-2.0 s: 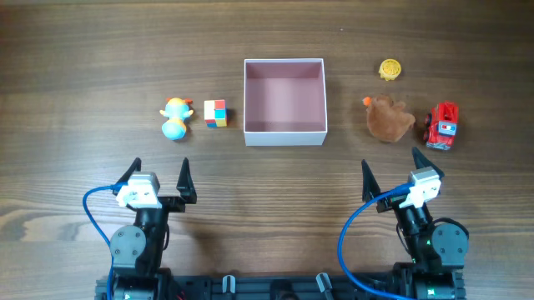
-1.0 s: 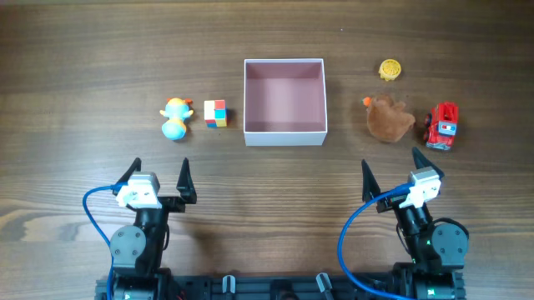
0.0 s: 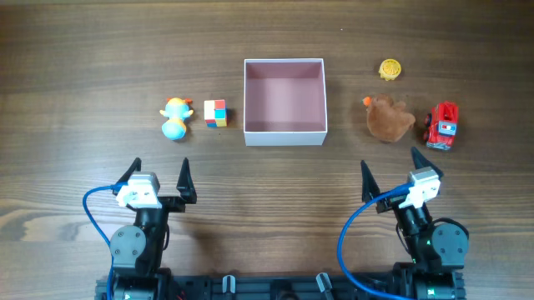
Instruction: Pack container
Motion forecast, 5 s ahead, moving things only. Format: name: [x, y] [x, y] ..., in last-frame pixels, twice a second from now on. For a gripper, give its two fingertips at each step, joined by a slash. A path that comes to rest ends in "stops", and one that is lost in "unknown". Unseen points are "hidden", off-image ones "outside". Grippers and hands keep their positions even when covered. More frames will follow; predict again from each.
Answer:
brown plush toy: [389, 118] [389, 118] [389, 118] [389, 118] [389, 118] [388, 119] [386, 120] [383, 112] [378, 84] [316, 67] [293, 84]
robot's right gripper: [364, 161]/[409, 148] [351, 172]/[394, 144] [351, 118]/[387, 108] [370, 95]/[410, 102] [372, 95]/[413, 96] [369, 111]/[408, 109] [371, 121]/[409, 119] [383, 120]/[395, 119] [394, 101]/[398, 101] [309, 64]/[313, 64] [295, 82]/[302, 82]

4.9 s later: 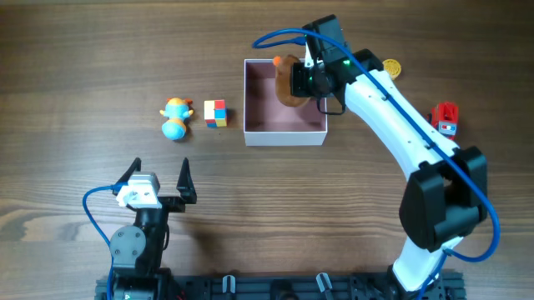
brown plush toy: [292, 82] [296, 100] stops
red toy fire truck: [441, 126] [441, 126] [441, 126] [441, 126] [441, 126] [441, 126] [441, 126] [441, 127] [439, 101] [353, 96] [298, 103]
robot's right gripper: [296, 81]/[302, 81] [295, 78]/[315, 79] [370, 59]/[415, 65] [442, 100]/[486, 114] [431, 101]/[474, 107] [424, 114]/[463, 122] [427, 114]/[459, 121] [436, 114]/[453, 117] [437, 81]/[454, 86] [301, 73]/[318, 65] [284, 100]/[290, 83]

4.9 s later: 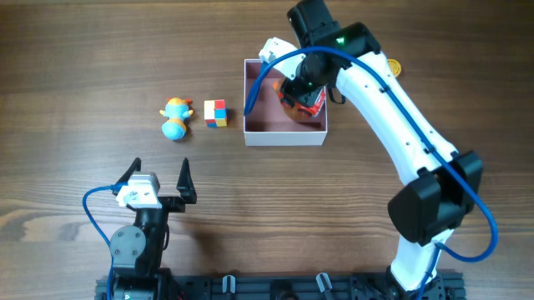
red toy fire truck: [304, 97] [283, 119] [267, 118] stops
robot's right gripper: [288, 94]/[297, 77] [283, 105]/[287, 86] [337, 40]/[379, 25] [363, 71]/[398, 72] [370, 58]/[406, 60] [373, 62]/[409, 64] [371, 67]/[407, 69] [377, 68]/[400, 69] [382, 65]/[398, 66] [283, 48]/[301, 40] [255, 83]/[271, 74]

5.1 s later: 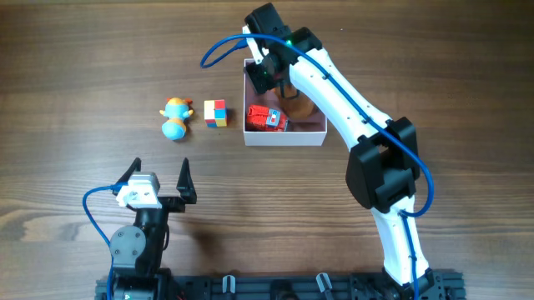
multicolored puzzle cube: [215, 113] [215, 113] [215, 113] [215, 113] [215, 113] [215, 113] [215, 113] [214, 113] [213, 113] [258, 84] [276, 64]
robot's left gripper: [140, 159]/[185, 160] [140, 159]/[185, 160] [140, 159]/[185, 160] [145, 152]/[191, 158] [175, 97]/[219, 107] [192, 101]/[231, 100] [192, 108]/[229, 104] [194, 116]/[231, 115] [204, 113]/[223, 112] [212, 88]/[232, 88] [276, 50]/[296, 55]
robot's right gripper: [252, 81]/[271, 72] [290, 30]/[335, 18] [407, 59]/[448, 70] [395, 74]/[432, 87] [396, 67]/[433, 80] stops

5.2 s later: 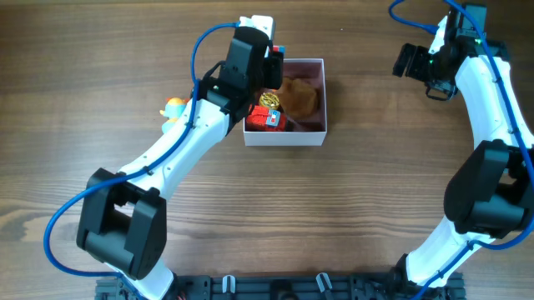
multicolored puzzle cube: [273, 60] [268, 71] [256, 83] [256, 83] [256, 83] [256, 83] [256, 83] [256, 83] hidden hidden [256, 83]
blue and yellow toy duck: [176, 118] [176, 118] hidden [176, 118] [176, 118] [175, 119] [193, 101] [222, 72] [301, 88] [297, 117] [297, 117]
robot's left gripper: [261, 53]/[282, 56] [260, 64]/[282, 67] [182, 93]/[228, 95] [150, 117]/[187, 115] [157, 114]/[193, 115] [164, 121]/[190, 122] [171, 120]/[184, 121] [213, 72]/[227, 75] [289, 81]/[307, 92] [258, 70]/[294, 87] [177, 106]/[223, 109]

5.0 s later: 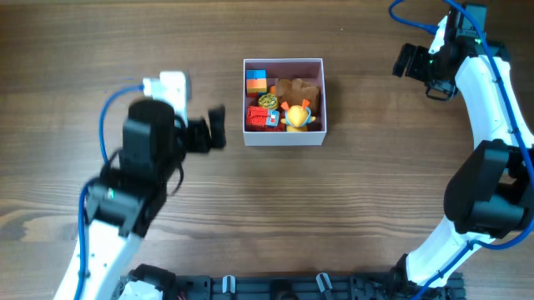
robot's left gripper: [177, 106]/[223, 109] [193, 148]/[234, 154] [167, 145]/[210, 159] [154, 150]/[198, 161] [152, 157]/[194, 162] stops
robot's right gripper: [396, 67]/[433, 80] [396, 67]/[433, 80] [396, 67]/[433, 80] [396, 67]/[433, 80] [396, 67]/[433, 80] [396, 65]/[433, 78] [397, 52]/[453, 52] [388, 144]/[439, 135] [378, 151]/[428, 140] [365, 159]/[409, 149] [365, 159]/[409, 149]

